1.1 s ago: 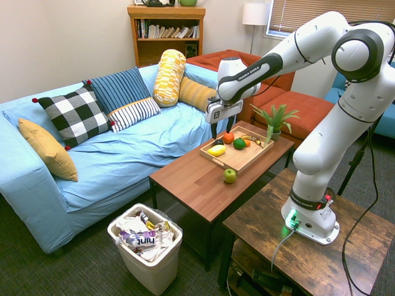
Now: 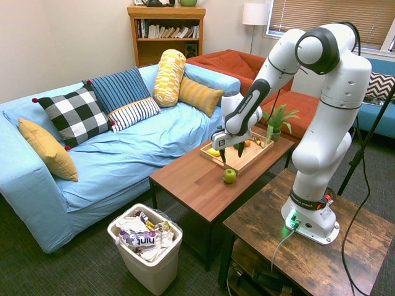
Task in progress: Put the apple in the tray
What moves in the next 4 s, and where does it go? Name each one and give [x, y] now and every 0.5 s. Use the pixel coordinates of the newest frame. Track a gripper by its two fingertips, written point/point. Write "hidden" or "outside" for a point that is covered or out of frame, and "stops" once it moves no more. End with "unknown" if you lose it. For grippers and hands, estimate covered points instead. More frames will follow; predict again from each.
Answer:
green apple: [230, 176] [230, 176] [230, 176] [230, 176] [230, 176] [227, 167] [234, 152] [237, 151] [235, 154]
robot gripper: [225, 163]/[239, 157] [224, 171]/[239, 166] [224, 175]/[239, 170] [224, 177]/[238, 172] [223, 179]/[237, 174] [221, 170]/[234, 166] [228, 154]/[241, 150] [231, 152]/[244, 150] [229, 156]/[242, 154]

